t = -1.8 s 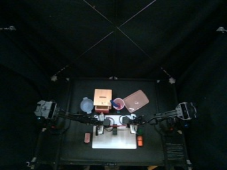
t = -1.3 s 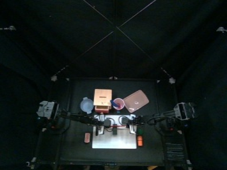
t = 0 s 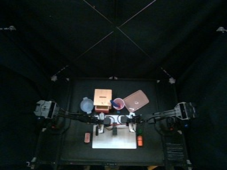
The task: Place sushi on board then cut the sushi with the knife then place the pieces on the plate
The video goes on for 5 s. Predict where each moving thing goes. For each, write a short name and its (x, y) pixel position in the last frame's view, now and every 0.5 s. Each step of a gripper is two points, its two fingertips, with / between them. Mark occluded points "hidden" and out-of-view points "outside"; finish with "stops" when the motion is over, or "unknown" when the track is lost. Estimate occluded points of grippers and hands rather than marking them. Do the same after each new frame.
red knife: (117, 125) (118, 127) (118, 129) stops
left gripper: (112, 126)/(112, 125) (112, 128)/(112, 127) (111, 131)/(112, 129) stops
right gripper: (121, 125)/(121, 124) (121, 127)/(121, 126) (122, 130)/(121, 128) (122, 130)/(121, 128) (122, 130)/(121, 128) (122, 130)/(121, 128) (122, 130)/(121, 128) (121, 130)/(121, 128) (121, 130)/(121, 128) stops

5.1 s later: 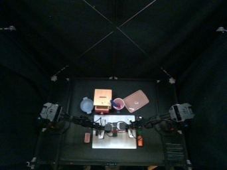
red knife: (117, 131) (118, 132) (118, 133) stops
left gripper: (112, 132)/(112, 130) (112, 133)/(112, 132) (112, 135)/(112, 133) stops
right gripper: (120, 131)/(120, 130) (121, 133)/(121, 131) (122, 134)/(121, 132) (122, 134)/(121, 132) (121, 134)/(121, 132) (121, 134)/(121, 132) stops

